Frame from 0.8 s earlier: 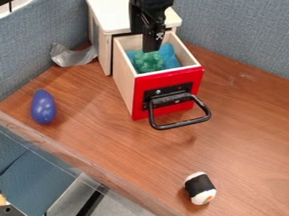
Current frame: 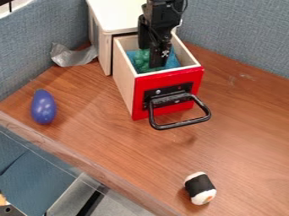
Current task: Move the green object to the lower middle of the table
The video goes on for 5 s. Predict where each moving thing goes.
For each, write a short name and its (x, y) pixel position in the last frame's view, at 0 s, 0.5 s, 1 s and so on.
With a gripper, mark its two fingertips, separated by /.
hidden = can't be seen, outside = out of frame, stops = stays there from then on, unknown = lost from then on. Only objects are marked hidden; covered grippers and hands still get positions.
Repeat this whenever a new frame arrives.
green plush toy: (149, 63) (150, 63) (151, 64) (153, 57) (158, 44) (174, 43) (173, 66) (144, 83) (115, 103) (110, 119) (104, 132)
black robot gripper: (157, 68)/(144, 49) (159, 71)/(148, 54) (157, 66)/(150, 56) (159, 54)/(153, 47) (165, 40)/(158, 34) (182, 39)/(175, 33) (181, 61)/(175, 54) (150, 79)/(145, 71) (119, 100)/(115, 92) (112, 117)/(109, 109) (106, 131)/(103, 123)

